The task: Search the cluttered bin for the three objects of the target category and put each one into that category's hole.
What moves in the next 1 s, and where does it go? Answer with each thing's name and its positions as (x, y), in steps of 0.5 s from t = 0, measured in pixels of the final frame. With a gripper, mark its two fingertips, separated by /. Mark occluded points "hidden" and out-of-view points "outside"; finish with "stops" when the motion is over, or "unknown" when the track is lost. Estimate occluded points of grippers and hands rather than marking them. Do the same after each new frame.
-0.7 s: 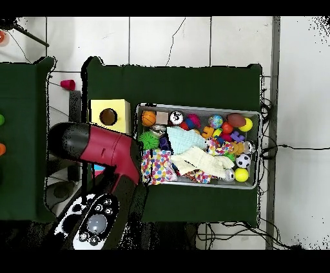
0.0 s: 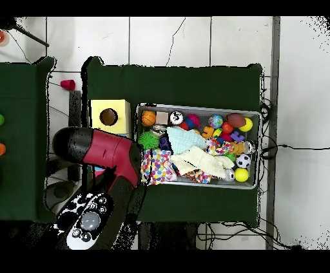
gripper: (120, 155)/(120, 156) (123, 151)/(125, 162) (124, 152)/(126, 162)

